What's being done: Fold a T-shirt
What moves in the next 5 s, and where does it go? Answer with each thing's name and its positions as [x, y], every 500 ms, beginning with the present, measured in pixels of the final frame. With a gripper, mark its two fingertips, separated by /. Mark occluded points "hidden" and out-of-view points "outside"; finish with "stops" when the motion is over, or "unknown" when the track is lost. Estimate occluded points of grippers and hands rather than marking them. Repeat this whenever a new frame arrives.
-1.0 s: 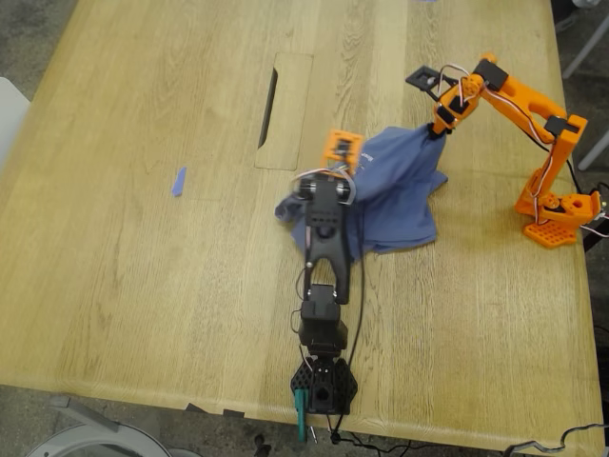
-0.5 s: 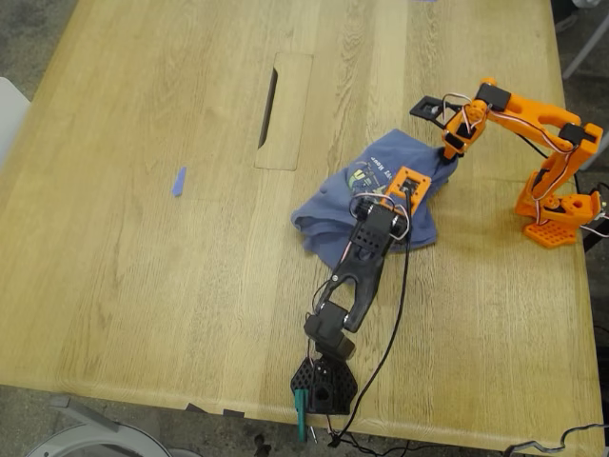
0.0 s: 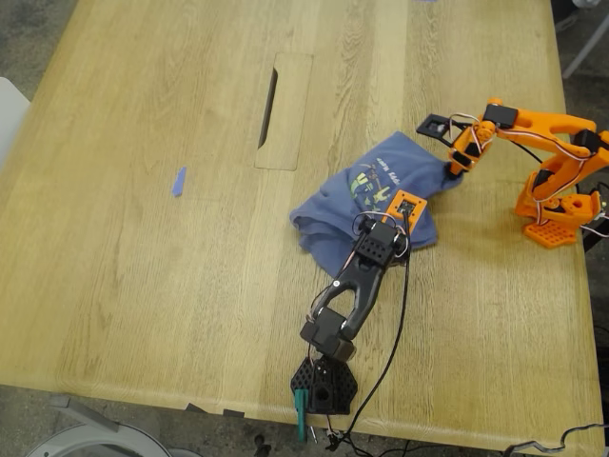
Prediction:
blue printed T-shirt: [376, 204] [383, 208] [384, 212] [385, 212] [385, 212] [385, 212] [385, 212] [384, 211] stops
left gripper: [383, 253]/[388, 256] [372, 267]/[378, 269] [358, 272]/[376, 275] [318, 264]/[376, 272] [325, 247]/[377, 253] [343, 232]/[363, 234] [338, 223]/[345, 223] [314, 222]/[321, 221] [322, 216]/[329, 215] [359, 220]/[366, 220] [351, 209]/[358, 209]
right gripper: [449, 173]/[454, 176] [466, 185]/[471, 188] [466, 198]/[471, 201] [462, 200]/[467, 203] [449, 195]/[455, 199] [422, 184]/[426, 188] [420, 192]/[424, 196] [450, 190]/[454, 194] [449, 181]/[452, 184] [422, 192]/[426, 196] [428, 200]/[433, 204]

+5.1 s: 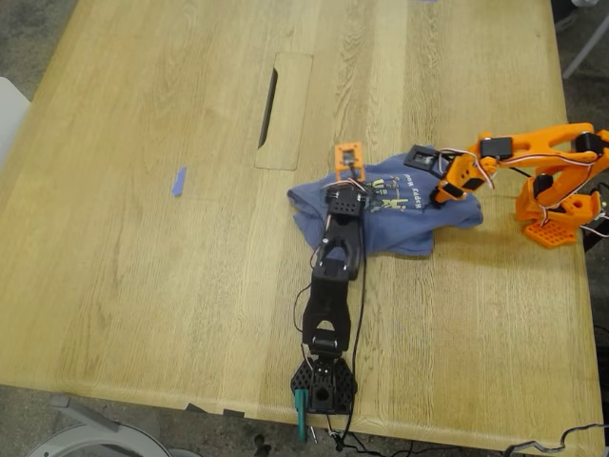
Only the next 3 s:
left gripper: [347, 206]/[354, 206] [302, 202]/[308, 200] [266, 207]/[272, 204] [225, 260]/[229, 255] [208, 321]/[209, 315] [231, 349]/[232, 344] [239, 368]/[238, 362]
right gripper: [431, 202]/[436, 206] [458, 202]/[463, 206] [480, 187]/[484, 190] [506, 162]/[511, 164] [535, 151]/[540, 151] [552, 158]/[558, 159] [561, 158]/[567, 160]

